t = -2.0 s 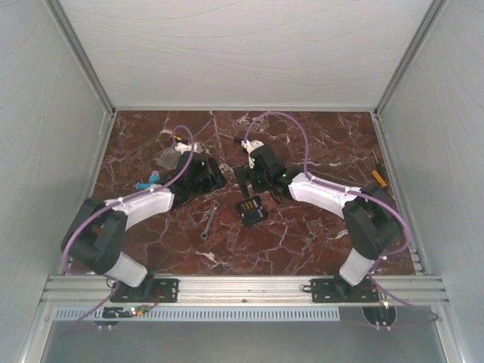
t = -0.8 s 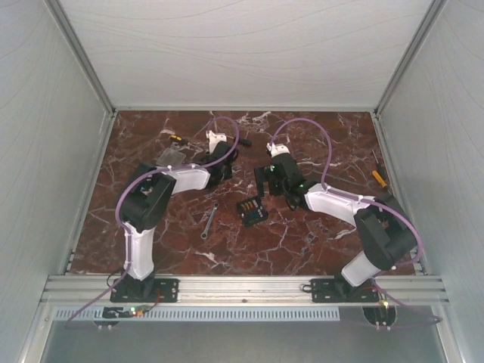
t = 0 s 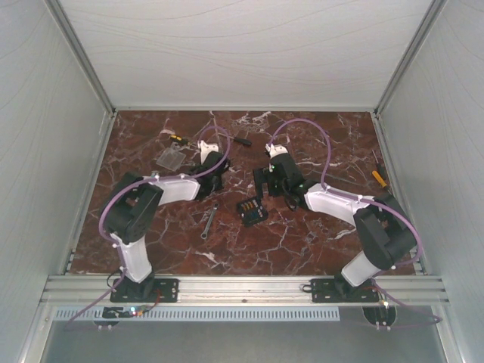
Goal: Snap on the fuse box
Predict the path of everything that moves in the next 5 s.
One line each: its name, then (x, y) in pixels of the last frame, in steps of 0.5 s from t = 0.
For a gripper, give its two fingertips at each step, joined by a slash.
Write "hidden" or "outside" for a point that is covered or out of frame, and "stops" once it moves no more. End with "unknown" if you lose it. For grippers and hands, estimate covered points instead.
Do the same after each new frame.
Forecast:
left gripper: (212, 192)/(222, 189) (206, 198)/(215, 194) (199, 204)/(208, 199) (194, 209)/(203, 203) (194, 211)/(206, 200) (207, 207)/(218, 199) (218, 207)/(228, 202) (228, 211)/(237, 208) (229, 215)/(238, 213) (226, 218)/(236, 216) (231, 214)/(241, 212)
right gripper: (259, 197)/(274, 195) (249, 204)/(262, 200) (238, 210)/(251, 206) (229, 216)/(242, 210) (228, 212)/(241, 206) (244, 208)/(257, 204) (257, 206)/(272, 204) (269, 206)/(286, 205) stops

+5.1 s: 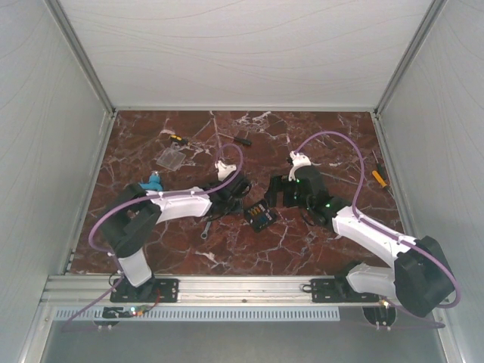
left gripper: (232, 213)/(242, 211) (233, 210)/(243, 209) (235, 205)/(243, 204) (235, 208)/(244, 208) (233, 211)/(241, 211) (231, 212)/(239, 213) (230, 211)/(239, 213) (231, 211)/(240, 213) (232, 212)/(240, 213) (232, 215)/(238, 215) (237, 198)/(241, 195)
right gripper: (271, 206)/(289, 206) (271, 206)/(289, 206) (270, 207)/(288, 206) (269, 208)/(288, 207) (269, 208)/(287, 207) (269, 208)/(287, 207) (269, 208)/(287, 207) (269, 208)/(287, 207) (269, 208)/(287, 207) (267, 209)/(286, 208) (251, 212)/(263, 220)

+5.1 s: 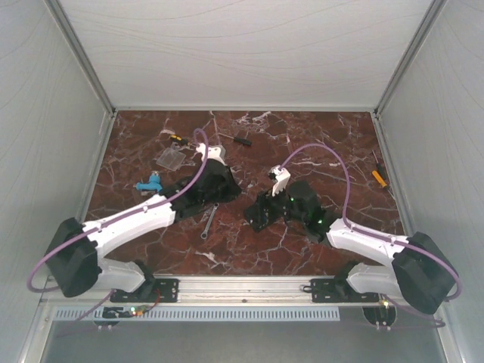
black fuse box: (259, 216) (259, 216) (259, 216) (259, 216) (259, 216) (259, 216) (259, 216) (259, 216) (259, 216) (259, 216) (248, 222)
small orange blade fuse: hidden hidden hidden hidden (251, 192) (252, 205) (253, 206) (250, 201) (240, 202) (236, 210) (233, 216)
left gripper: (238, 194)/(241, 191) (243, 193)/(245, 190) (246, 194)/(247, 191) (247, 195)/(249, 192) (247, 195)/(248, 192) (250, 206)/(251, 203) (252, 209)/(253, 206) (250, 204)/(250, 201) (239, 205)/(240, 202) (234, 213)/(236, 210) (231, 219)/(233, 217)
right gripper: (247, 213)/(259, 223) (241, 203)/(252, 218) (242, 197)/(253, 210) (246, 197)/(256, 208) (251, 195)/(253, 198) (253, 206)/(255, 210) (254, 206)/(255, 211) (252, 202)/(252, 208) (273, 200)/(277, 206) (277, 208)/(285, 212) (262, 220)/(268, 227)

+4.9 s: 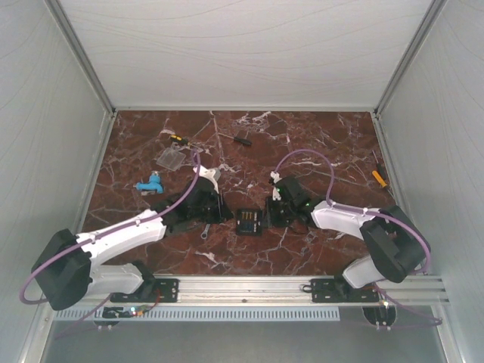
left gripper: (231, 218)/(233, 216) (230, 225)/(233, 223) (237, 224)/(240, 222) (240, 224)/(244, 222) (241, 225)/(245, 223) (243, 225)/(246, 223) (244, 225)/(248, 223) (244, 225)/(248, 224) (243, 225)/(247, 223) (243, 222)/(247, 220) (245, 221)/(248, 219)
right gripper: (262, 219)/(268, 227) (257, 221)/(263, 228) (273, 219)/(279, 225) (277, 220)/(290, 224) (279, 221)/(294, 224) (277, 222)/(293, 224) stops

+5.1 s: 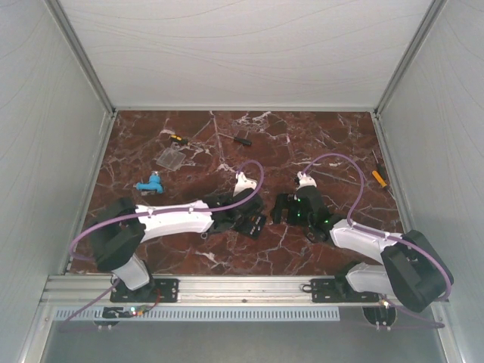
black fuse box: (250, 223) (250, 223) (250, 223) (250, 222) (250, 219) (250, 219) (250, 218) (249, 218) (247, 217) (245, 216) (238, 215)
left gripper: (245, 221)/(249, 219) (245, 219)/(248, 218) (245, 217)/(248, 216) (245, 214)/(249, 213) (244, 211)/(248, 210) (243, 211)/(247, 209) (242, 211)/(247, 209) (240, 212)/(245, 210) (241, 212)/(246, 210) (242, 213)/(246, 212) (235, 215)/(241, 214)
right gripper: (274, 222)/(290, 225) (274, 222)/(290, 225) (274, 222)/(290, 225) (273, 223)/(289, 225) (271, 223)/(287, 225) (269, 223)/(285, 225) (267, 223)/(284, 225) (261, 224)/(278, 225) (254, 219)/(270, 220) (255, 216)/(271, 216) (252, 215)/(268, 215)

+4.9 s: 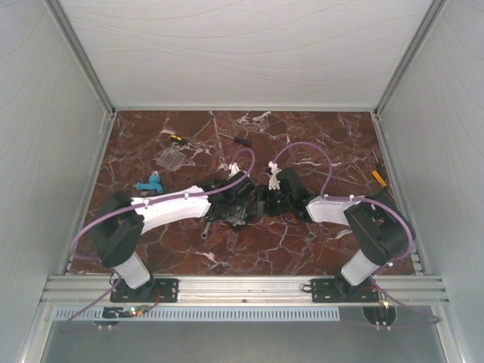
black fuse box: (239, 216) (230, 214) (229, 214) (230, 211) (234, 208) (236, 209) (238, 209) stops
left gripper: (238, 216)/(244, 214) (218, 215)/(225, 212) (210, 195)/(219, 191) (214, 204)/(223, 199) (220, 216)/(229, 209) (219, 215)/(225, 210) (221, 216)/(225, 213) (224, 219)/(228, 215) (225, 219)/(229, 215) (225, 220)/(229, 215) (229, 222)/(234, 217)
right gripper: (252, 216)/(268, 215) (251, 214)/(262, 218) (248, 219)/(259, 222) (246, 212)/(257, 215) (244, 197)/(253, 199) (238, 204)/(249, 202) (233, 209)/(243, 206) stops

